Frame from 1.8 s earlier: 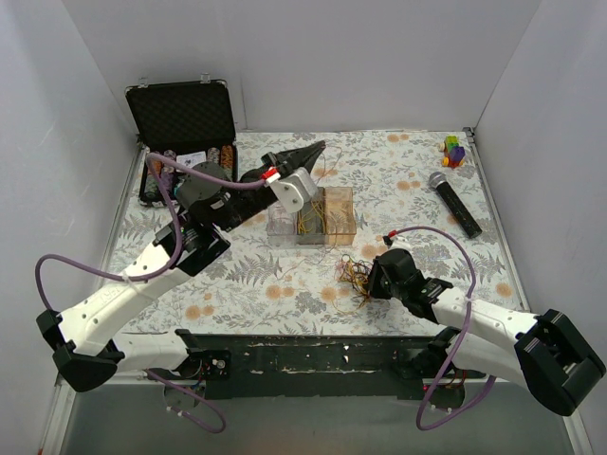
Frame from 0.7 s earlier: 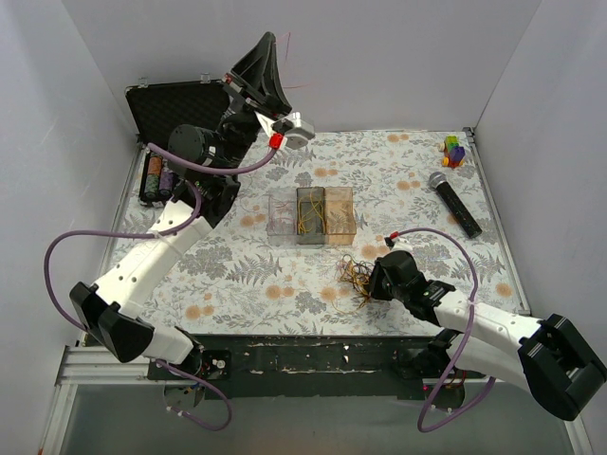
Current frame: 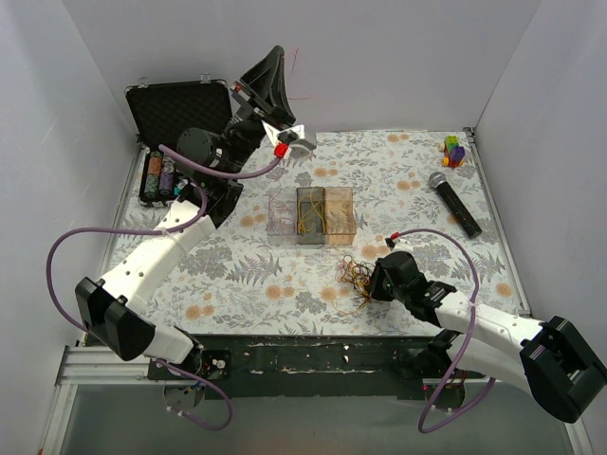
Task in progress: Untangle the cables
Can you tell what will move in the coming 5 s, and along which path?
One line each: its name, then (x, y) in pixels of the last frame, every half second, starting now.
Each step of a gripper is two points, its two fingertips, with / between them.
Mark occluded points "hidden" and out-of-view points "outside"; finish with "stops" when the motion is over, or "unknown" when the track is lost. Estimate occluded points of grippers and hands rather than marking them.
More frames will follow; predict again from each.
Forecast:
thin pink cable: (295, 102) (308, 118) (296, 158) (285, 194) (278, 203) (278, 208) (280, 211) stops
robot's left gripper: (280, 47)/(282, 49) (300, 62)/(302, 64) (300, 86)/(301, 88) (281, 130)/(282, 132) (256, 145)/(258, 146) (250, 171)/(252, 173) (235, 167)/(236, 168) (217, 164)/(220, 165) (212, 178)/(214, 179) (255, 169)/(257, 170) (272, 177)/(274, 178)

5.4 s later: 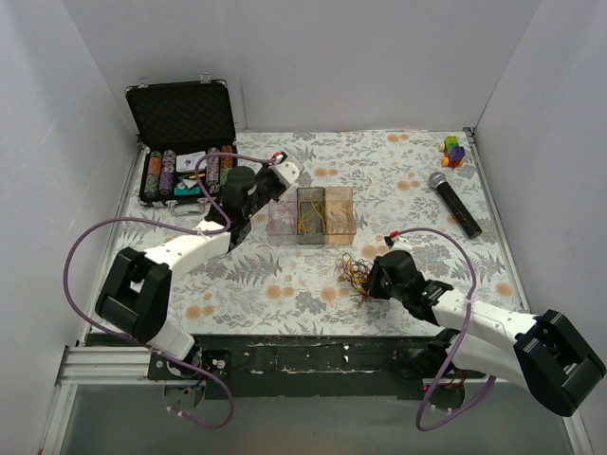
robot's left gripper: (290, 166)/(292, 168) (290, 180)/(292, 182) (279, 195)/(281, 197) (276, 200)/(278, 201) (285, 203)/(288, 207) (279, 169)/(298, 194) (249, 211)/(265, 238) (248, 226)/(260, 250) (253, 225)/(259, 239) (258, 227)/(259, 230) (264, 206)/(265, 208)

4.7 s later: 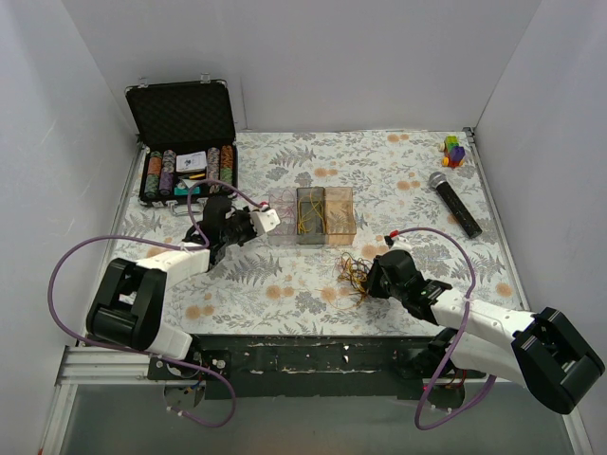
thin pink cable: (349, 272) (349, 272) (349, 272) (349, 272) (349, 272) (349, 272) (349, 272) (351, 271) (351, 261) (342, 220) (306, 125)
robot's left gripper: (258, 221)/(259, 223) (279, 211)/(279, 213) (281, 225)/(282, 227) (281, 202)/(287, 225) (289, 205)/(291, 234) (332, 264)/(330, 285) (345, 252)/(345, 266) (343, 266)/(343, 270) (345, 236)/(345, 239) (338, 167)/(339, 170) (308, 66)/(311, 69)

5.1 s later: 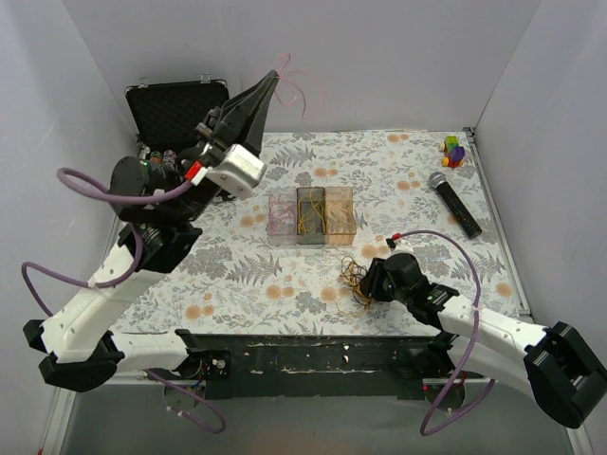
thin pink cable: (297, 100) (310, 135) (304, 157) (293, 169) (285, 174) (284, 179) (282, 180) (282, 175) (282, 169) (276, 180) (279, 197)
robot's left gripper: (281, 70)/(284, 73) (305, 103)/(308, 106) (294, 112)/(296, 113) (281, 115)/(283, 116) (276, 120)/(278, 122) (279, 126)/(282, 128) (278, 123)/(280, 124) (276, 113)/(278, 115) (270, 109)/(272, 111) (255, 119)/(257, 120) (264, 142)/(266, 144)

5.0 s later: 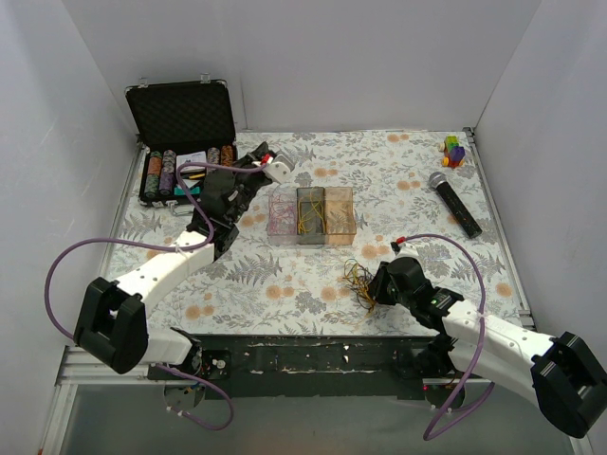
thin pink cable: (279, 198) (281, 208) (282, 214) stops
robot's left gripper: (265, 143)/(267, 144) (270, 176)/(271, 178) (257, 195)/(258, 197) (241, 197)/(243, 198) (243, 201)/(244, 203) (264, 198)/(265, 199) (288, 206)/(288, 207) (288, 215)/(288, 217) (281, 210)/(285, 224) (293, 211)/(297, 234) (340, 261)/(338, 277)

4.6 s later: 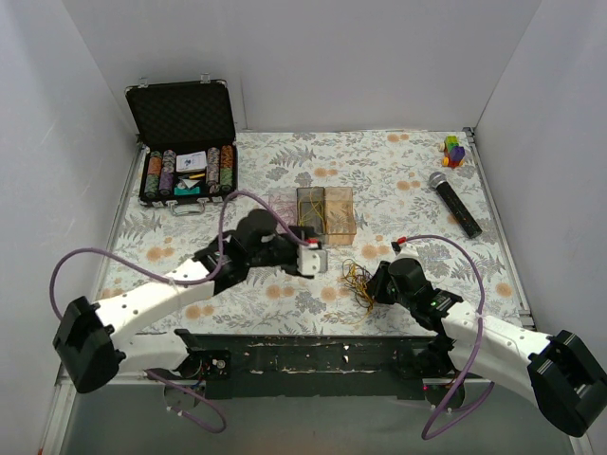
thin dark brown cable: (358, 276) (358, 277) (358, 278) (358, 280) (358, 280) (358, 279) (357, 274) (355, 254) (345, 213) (325, 151) (350, 154)
robot's left gripper: (319, 236)/(319, 258) (346, 255)/(344, 271) (356, 256)/(353, 269) (354, 260)/(352, 269) (350, 259)/(347, 270) (354, 260)/(353, 264) (353, 249)/(353, 251) (343, 209)/(344, 212) (337, 141)/(338, 145) (314, 56)/(317, 60) (338, 57)/(341, 60)

